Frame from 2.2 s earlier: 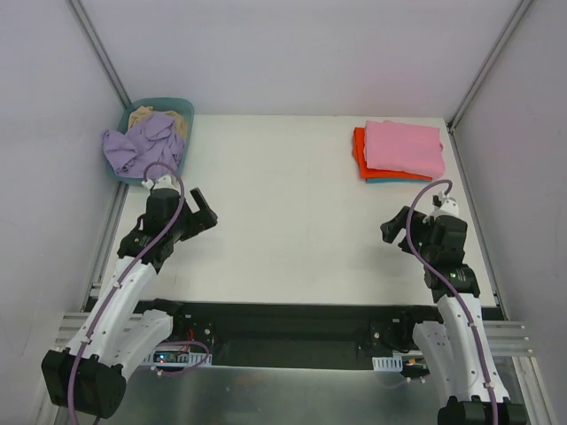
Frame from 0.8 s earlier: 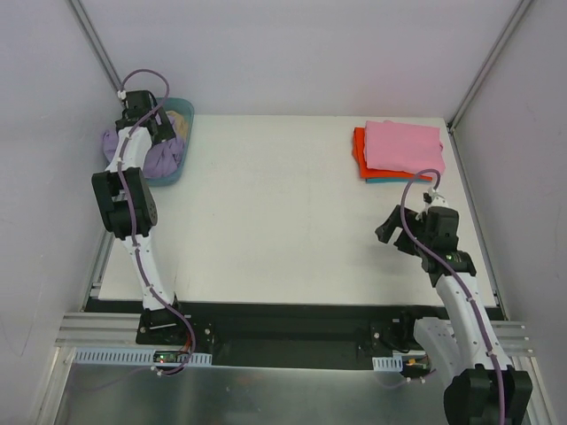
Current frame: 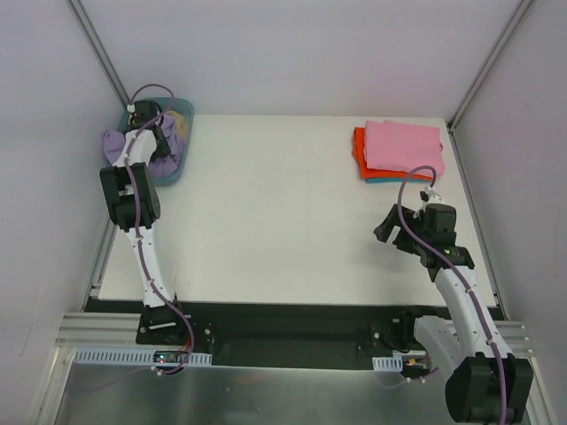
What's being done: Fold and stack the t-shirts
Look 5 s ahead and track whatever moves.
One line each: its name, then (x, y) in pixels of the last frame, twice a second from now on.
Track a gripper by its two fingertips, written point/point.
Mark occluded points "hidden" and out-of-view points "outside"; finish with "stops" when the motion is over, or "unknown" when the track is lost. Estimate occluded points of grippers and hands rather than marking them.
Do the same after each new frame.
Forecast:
purple t-shirt: (147, 148) (153, 140) (168, 129) (218, 129) (298, 185) (310, 232) (310, 232) (310, 232) (307, 231) (305, 231) (319, 237)
robot's left gripper: (155, 158)/(163, 155) (155, 148)/(156, 148) (158, 103)/(159, 102) (207, 77)/(208, 77) (286, 146)/(292, 149) (239, 206)/(269, 209) (189, 241)/(215, 224) (186, 249)/(210, 229) (186, 248)/(210, 229) (196, 249)/(219, 231) (229, 239)/(253, 226)
robot's right gripper: (375, 230)/(401, 240) (375, 230)/(400, 239) (375, 229)/(400, 237) (375, 227)/(401, 236) (376, 227)/(401, 235) (372, 230)/(397, 238) (299, 257)/(324, 243) (252, 240)/(277, 230) (266, 238)/(268, 238) (311, 191)/(312, 191) (382, 225)/(383, 225)

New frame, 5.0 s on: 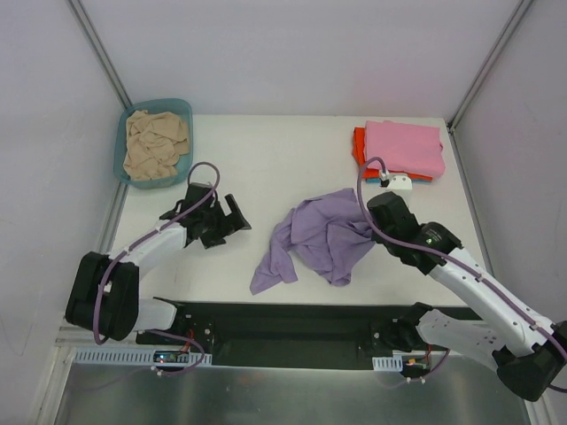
purple t-shirt: (319, 237) (325, 237) (329, 238) (330, 239) (328, 239) (317, 236) (306, 210) (304, 207) (305, 243) (309, 248) (309, 248)
robot's left gripper: (226, 240)/(249, 226) (248, 254)/(268, 246) (254, 261)/(273, 258) (280, 253)/(280, 253) (273, 253)/(274, 253) (266, 249)/(266, 249) (212, 179)/(213, 178) (128, 169)/(128, 169) (200, 190)/(230, 183) (187, 227)/(216, 213) (195, 235)/(207, 226)
robot's right gripper: (380, 224)/(381, 224) (398, 229)/(399, 229) (401, 230)/(403, 230) (371, 234)/(378, 234) (302, 232)/(317, 229) (332, 232)/(332, 232) (424, 172)/(424, 172) (498, 158)/(498, 158) (411, 164)/(414, 164) (389, 196)/(422, 197) (372, 224)/(403, 226)

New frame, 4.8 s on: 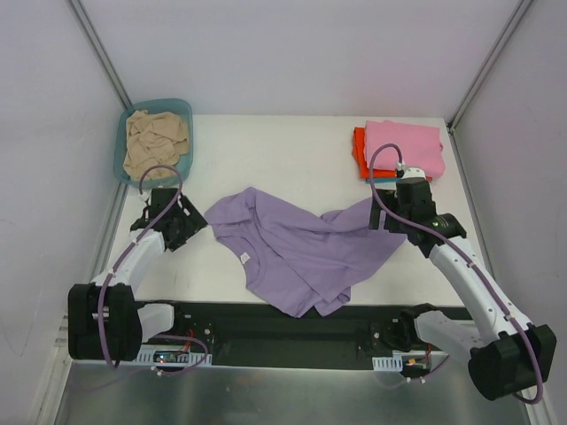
purple t-shirt: (309, 248) (309, 248) (309, 248) (309, 248) (309, 248) (309, 248) (309, 248) (303, 245) (282, 214) (262, 211) (264, 257)
robot's left gripper: (185, 239)/(204, 224) (199, 225)/(209, 217) (208, 220)/(209, 219) (199, 215)/(200, 215) (199, 219)/(200, 219) (197, 220)/(198, 220) (196, 220)/(196, 220) (195, 205)/(195, 204) (165, 127)/(165, 127) (26, 119)/(27, 120) (65, 74)/(66, 74)
robot's right gripper: (373, 218)/(405, 220) (374, 227)/(406, 229) (369, 232)/(401, 234) (317, 302)/(333, 284) (327, 302)/(336, 292) (335, 292)/(337, 289) (341, 281)/(341, 281) (358, 220)/(358, 220) (416, 152)/(416, 152) (508, 176)/(508, 176) (461, 158)/(461, 158)

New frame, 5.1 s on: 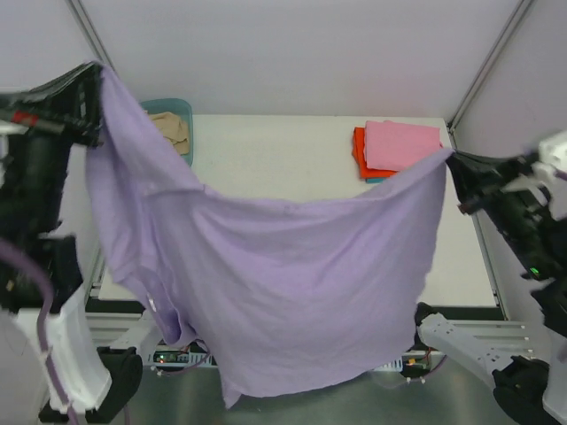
purple t-shirt: (264, 264) (283, 231) (293, 220) (293, 223) (293, 227) (292, 231) (291, 234) (291, 234) (291, 234) (278, 249) (268, 259)
robot's left gripper: (94, 57)/(95, 58) (208, 119)/(208, 119) (216, 131)/(217, 131) (205, 139)/(205, 139) (208, 170)/(208, 170) (212, 208)/(212, 208) (208, 234)/(220, 227) (212, 204)/(237, 190) (227, 210)/(251, 197) (200, 223)/(222, 206) (191, 219)/(214, 201)
robot's right gripper: (446, 148)/(446, 148) (386, 148)/(386, 148) (378, 157)/(378, 157) (394, 150)/(395, 149) (398, 153)/(399, 152) (401, 171)/(403, 170) (403, 202)/(421, 196) (382, 186)/(413, 189) (345, 207)/(371, 212) (328, 249)/(356, 251) (356, 217)/(385, 226)

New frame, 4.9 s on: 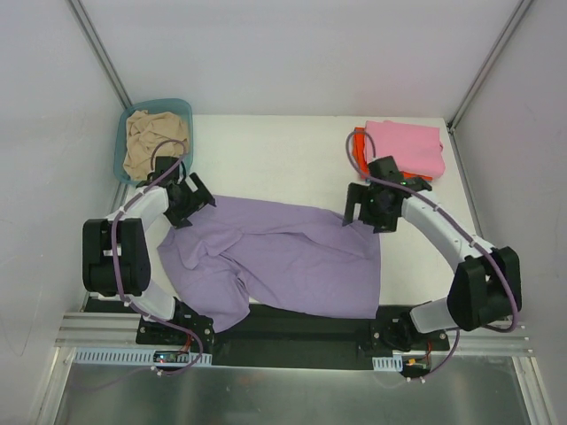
purple t-shirt: (268, 259) (268, 259) (268, 259) (268, 259) (279, 251) stops
robot's left gripper: (191, 222)/(214, 204) (191, 222)/(215, 205) (191, 223)/(215, 207) (191, 223)/(214, 207) (189, 220)/(213, 204) (190, 220)/(214, 205) (190, 220)/(214, 205) (190, 220)/(214, 205) (190, 220)/(214, 205) (190, 219)/(214, 204) (194, 209)/(218, 194)
robot's right gripper: (344, 224)/(373, 231) (365, 220)/(384, 227) (364, 221)/(378, 226) (369, 227)/(370, 228) (385, 211)/(385, 211) (385, 212)/(388, 213) (381, 223)/(388, 226) (389, 217)/(390, 217) (394, 208)/(394, 208) (394, 205)/(400, 206) (377, 203)/(403, 213)

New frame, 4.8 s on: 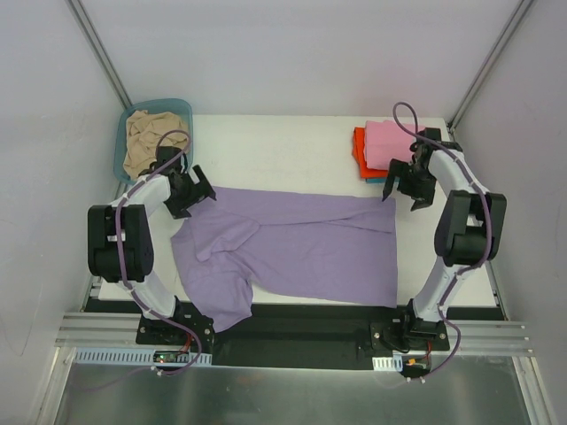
purple t-shirt: (282, 249) (282, 249) (281, 243) (281, 237) stops
robot's left gripper: (191, 213)/(215, 198) (198, 211)/(223, 197) (198, 204)/(222, 191) (195, 188)/(221, 178) (231, 225)/(257, 218) (236, 239)/(254, 235) (239, 231)/(252, 228) (239, 211)/(251, 207) (233, 206)/(247, 203) (226, 227)/(240, 223) (207, 237)/(217, 233)
robot's right gripper: (384, 200)/(411, 208) (356, 217)/(381, 226) (364, 209)/(388, 221) (375, 198)/(401, 207) (360, 229)/(385, 237) (361, 229)/(387, 237) (362, 230)/(388, 238) (364, 230)/(390, 238) (365, 231)/(391, 238) (365, 230)/(391, 238) (319, 223)/(345, 220)

